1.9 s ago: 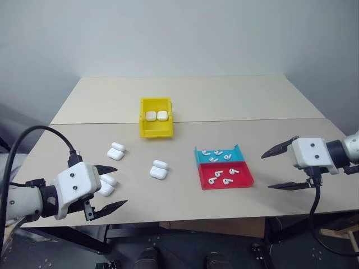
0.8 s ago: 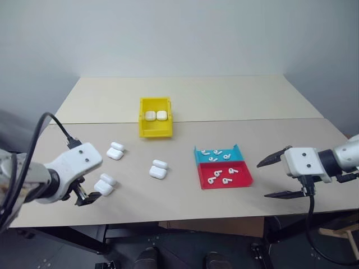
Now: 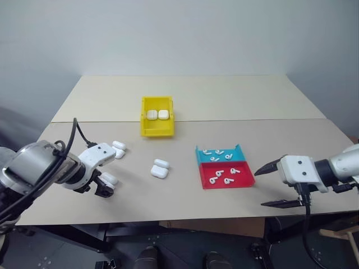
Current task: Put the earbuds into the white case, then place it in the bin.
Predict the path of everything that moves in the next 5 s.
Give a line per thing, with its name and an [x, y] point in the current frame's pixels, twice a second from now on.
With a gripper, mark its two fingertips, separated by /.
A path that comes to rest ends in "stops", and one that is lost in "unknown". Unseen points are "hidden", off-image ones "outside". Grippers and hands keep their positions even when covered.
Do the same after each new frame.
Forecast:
white earbud case: [107, 184] [108, 184] [110, 183] [109, 178] [145, 169] [162, 167] [167, 174] [167, 177] [167, 178] [169, 177] [175, 171]
white earbud: [228, 181] [229, 181] [230, 180] [228, 179] [228, 179] [227, 179] [226, 179] [226, 179] [225, 179] [223, 170] [217, 147]
left gripper: [99, 182]/[113, 193] [101, 184]/[116, 196] [103, 184]/[118, 193] [102, 179]/[113, 188] [143, 164]/[153, 181] [160, 160]/[173, 178] [164, 167]/[177, 186] [164, 169]/[177, 189] [164, 171]/[177, 190] [166, 169]/[180, 189] [171, 163]/[186, 184]
right gripper: [254, 175]/[260, 204] [255, 174]/[261, 203] [258, 175]/[264, 204] [258, 174]/[264, 203] [256, 162]/[264, 191] [243, 161]/[252, 187] [231, 167]/[235, 185] [227, 170]/[230, 184] [225, 173]/[227, 183] [221, 166]/[222, 173] [215, 143]/[215, 151]

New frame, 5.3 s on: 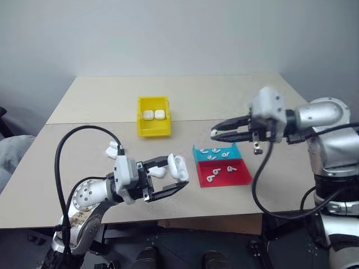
white earbud case: [178, 168] [186, 161] [189, 161] [190, 162] [191, 163] [189, 163] [183, 164] [175, 170] [178, 172] [178, 174] [178, 175]
white earbud: [214, 133] [207, 133] [195, 143] [193, 147] [192, 149] [191, 153] [185, 157] [176, 163] [178, 165] stops
left gripper: [174, 159]/[189, 182] [182, 152]/[198, 177] [185, 151]/[201, 178] [186, 152]/[202, 179] [187, 153]/[203, 180] [185, 153]/[201, 180] [179, 155]/[194, 179] [171, 160]/[184, 183] [173, 163]/[188, 185] [174, 165]/[189, 186] [174, 166]/[189, 188]
right gripper: [211, 129]/[211, 138] [203, 127]/[203, 139] [190, 137]/[192, 150] [189, 141]/[190, 153] [188, 143]/[190, 155] [190, 145]/[193, 161] [201, 143]/[205, 163] [222, 139]/[227, 151] [220, 150]/[228, 157] stops

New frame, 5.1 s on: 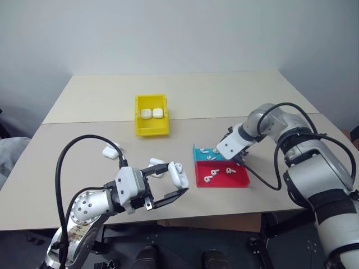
right gripper: [221, 152]/[227, 159] [220, 153]/[226, 159] [219, 153]/[225, 159] [219, 153]/[225, 159] [219, 153]/[225, 159] [218, 152]/[224, 159] [215, 149]/[219, 156] [211, 146]/[214, 153] [205, 146]/[207, 155] [203, 150]/[205, 159] [205, 153]/[207, 160]

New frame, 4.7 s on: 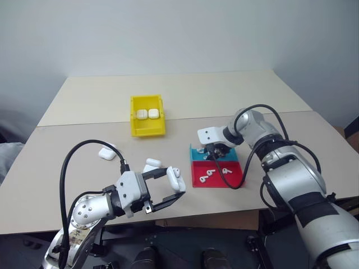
white earbud case: [176, 180] [176, 180] [176, 180] [177, 176] [184, 160] [189, 156] [189, 157] [189, 157] [189, 159] [194, 162] [196, 163]
white earbud: [177, 173] [177, 173] [177, 173] [178, 169] [185, 153] [190, 149] [191, 150] [191, 151] [191, 153] hidden hidden
white earbud: [208, 157] [208, 157] [208, 157] [203, 138] [203, 125] [200, 144] [195, 156] [195, 162] [195, 164] hidden hidden
left gripper: [172, 171]/[186, 192] [172, 171]/[186, 192] [172, 171]/[186, 192] [173, 166]/[187, 188] [179, 152]/[195, 174] [184, 149]/[199, 171] [186, 150]/[201, 173] [185, 150]/[200, 173] [186, 151]/[199, 174] [191, 153]/[201, 176] [193, 153]/[202, 176]
right gripper: [205, 152]/[206, 160] [205, 154]/[207, 160] [205, 155]/[206, 160] [201, 136]/[202, 143] [202, 121]/[201, 132] [198, 139]/[197, 151] [194, 151]/[192, 162] [191, 155]/[190, 172] [205, 148]/[204, 160] [198, 150]/[199, 152] [192, 156]/[193, 158]

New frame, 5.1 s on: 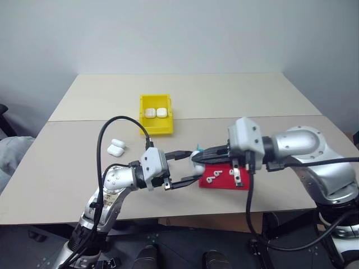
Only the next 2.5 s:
white earbud case: [197, 163] [183, 120] hidden hidden [162, 120] [159, 120]
left gripper: [194, 153]/[203, 176] [177, 115]/[191, 128] [155, 114]/[169, 113] [155, 119]/[169, 117] [149, 108]/[173, 106] [150, 124]/[165, 145]
right gripper: [191, 157]/[192, 160] [213, 128]/[214, 130] [219, 129]/[219, 131] [220, 133]/[221, 135] [224, 143]/[225, 145] [240, 161]/[241, 163]

